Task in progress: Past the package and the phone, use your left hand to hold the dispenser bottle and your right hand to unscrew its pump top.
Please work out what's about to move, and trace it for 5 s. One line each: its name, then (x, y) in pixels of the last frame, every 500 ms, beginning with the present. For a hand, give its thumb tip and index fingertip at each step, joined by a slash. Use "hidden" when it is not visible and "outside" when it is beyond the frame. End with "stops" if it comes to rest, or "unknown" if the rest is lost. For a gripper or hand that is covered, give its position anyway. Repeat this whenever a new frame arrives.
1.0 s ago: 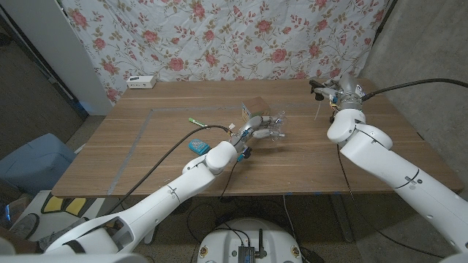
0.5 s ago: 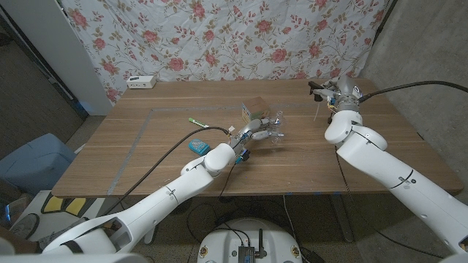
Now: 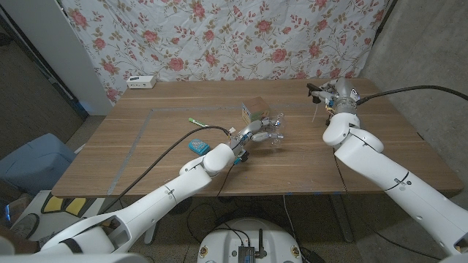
black pump top with tube: (315, 95) (315, 97) (314, 98) (312, 102) (310, 107) (307, 110) (305, 114) (303, 117) (298, 122) (293, 122) (292, 122)
right robot hand: (312, 93)/(318, 88) (312, 95)/(317, 90) (311, 98)/(317, 93) (310, 102)/(316, 97) (308, 108)/(313, 102) (306, 113)/(310, 106) (304, 117)/(307, 111) (302, 121)/(305, 114) (300, 124)/(304, 115) stops

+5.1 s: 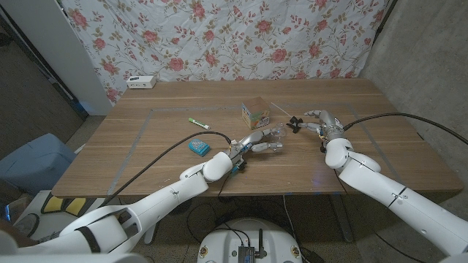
left robot hand: (282, 145)/(281, 132) (281, 146)/(279, 132) (280, 147)/(278, 133) (279, 148)/(276, 133) (278, 148)/(275, 133) (276, 147)/(273, 132) (275, 147)/(271, 131) (272, 143)/(269, 126) (269, 137)/(266, 121) (265, 131)/(260, 117) (259, 123)/(254, 111)
right robot hand: (298, 125)/(304, 114) (296, 124)/(303, 114) (295, 124)/(302, 114) (294, 124)/(301, 114) (293, 124)/(301, 114) (293, 124)/(300, 114) (292, 125)/(299, 114) (291, 123)/(298, 112) (290, 119)/(298, 109) (291, 113)/(299, 103) (292, 107)/(300, 99)

